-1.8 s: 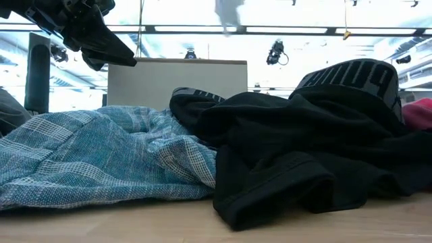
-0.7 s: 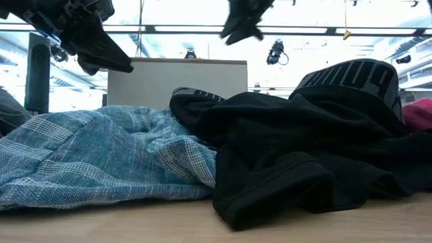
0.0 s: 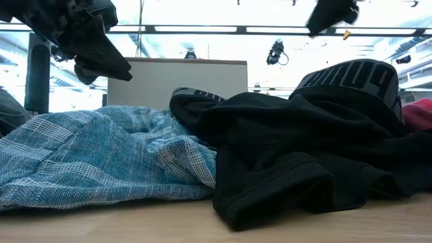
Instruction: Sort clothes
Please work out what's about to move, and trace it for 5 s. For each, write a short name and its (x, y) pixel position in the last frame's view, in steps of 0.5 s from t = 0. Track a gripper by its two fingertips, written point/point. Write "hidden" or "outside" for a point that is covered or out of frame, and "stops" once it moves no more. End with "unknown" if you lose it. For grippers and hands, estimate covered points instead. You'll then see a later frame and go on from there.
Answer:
dark grey underwear: (11, 116) (11, 116) (11, 116) (20, 108) (32, 99) (90, 55) (166, 38) (184, 47) (187, 59) hidden hidden
robot's left gripper: (131, 79)/(130, 70) (130, 110)/(128, 103) (78, 96)/(72, 91) (42, 126)/(34, 124) (68, 82)/(68, 81) outside outside outside (194, 44)/(194, 44) (189, 114)/(192, 113) (195, 88)/(200, 85)
robot's right gripper: (307, 30)/(309, 38) (336, 71)/(338, 79) (340, 75)/(341, 82) (338, 73)/(339, 80) stops

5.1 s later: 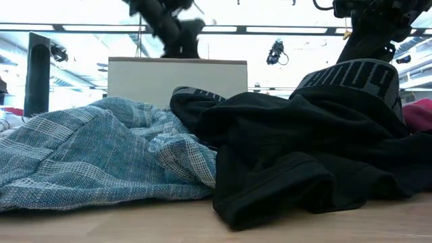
black Puma boxer briefs: (311, 144) (311, 144) (311, 144) (311, 145) (308, 141) (266, 92) (212, 41) (187, 35) hidden hidden hidden
robot's left gripper: (198, 74)/(203, 71) (208, 37)/(210, 30) (216, 36)/(217, 28) (227, 107)/(228, 100) (247, 91)/(248, 87) (244, 17)/(244, 17) outside outside (191, 64)/(191, 64) (181, 106)/(186, 102) (191, 67)/(195, 60)
robot's right gripper: (336, 72)/(337, 79) (341, 73)/(342, 80) (341, 72)/(342, 79) (342, 72)/(342, 79) (342, 72)/(342, 79) (342, 72)/(342, 79) (341, 72)/(342, 79) (341, 72)/(342, 79) (341, 72)/(341, 79) (341, 72)/(341, 79) (357, 62)/(358, 71)

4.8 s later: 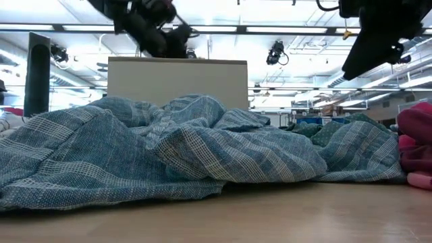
black underwear with pale waistband: hidden hidden hidden hidden hidden (324, 76) (239, 29) (189, 32) (180, 62) hidden hidden
maroon and pink sock: (419, 140) (419, 140) (419, 140) (419, 143) (420, 147) (420, 156) stops
robot's left gripper: (191, 83)/(196, 77) (191, 41)/(194, 33) (165, 19)/(165, 8) (150, 39)/(148, 27) (135, 68)/(129, 55) (125, 93)/(120, 83) (133, 73)/(126, 61) stops
robot's right gripper: (346, 71)/(346, 78) (392, 75)/(394, 82) outside outside outside outside outside outside (175, 62)/(177, 63) (170, 107)/(178, 112) (178, 77)/(187, 84)

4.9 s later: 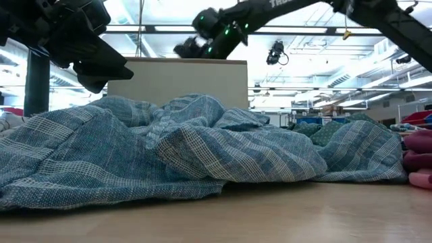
maroon and pink sock: (421, 157) (421, 157) (421, 157) (421, 157) (421, 157) (421, 159) (421, 164) (352, 82) (282, 29) (221, 46) (173, 59)
maroon sock with tag: (420, 163) (420, 163) (420, 163) (420, 163) (420, 163) (420, 163) (421, 165) (423, 169) stops
robot's right gripper: (176, 90)/(186, 96) (193, 35)/(200, 43) (222, 26)/(226, 34) (296, 22)/(297, 37) (405, 63)/(401, 79) outside outside (390, 58)/(390, 58) outside outside (179, 65)/(179, 65)

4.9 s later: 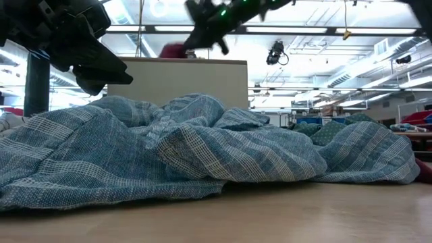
maroon sock with tag: (425, 171) (425, 171) (426, 172) (426, 172) (426, 172) (426, 172) (426, 172) (421, 161) (383, 95) (313, 24) hidden
robot's right gripper: (182, 49)/(183, 49) (170, 109)/(170, 109) (179, 102)/(180, 102) (205, 50)/(210, 56) (281, 9)/(285, 14) (362, 16)/(366, 21) (410, 116)/(414, 117) (425, 181)/(426, 181) (399, 68)/(399, 68) (277, 8)/(277, 8) (200, 29)/(200, 29)

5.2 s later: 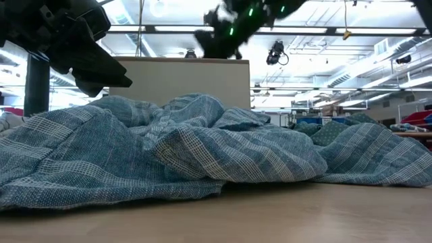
green dotted garment: (335, 136) (335, 136) (335, 136) (335, 136) (328, 141) (313, 126) (293, 99) (273, 72) (251, 64) (229, 60) (206, 57)
robot's right gripper: (197, 67)/(197, 67) (199, 76)/(205, 78) (236, 33)/(242, 37) (298, 88)/(305, 88) (314, 137)/(328, 136) (316, 158)/(317, 157) (288, 72)/(289, 72) outside outside outside (190, 25)/(191, 25)

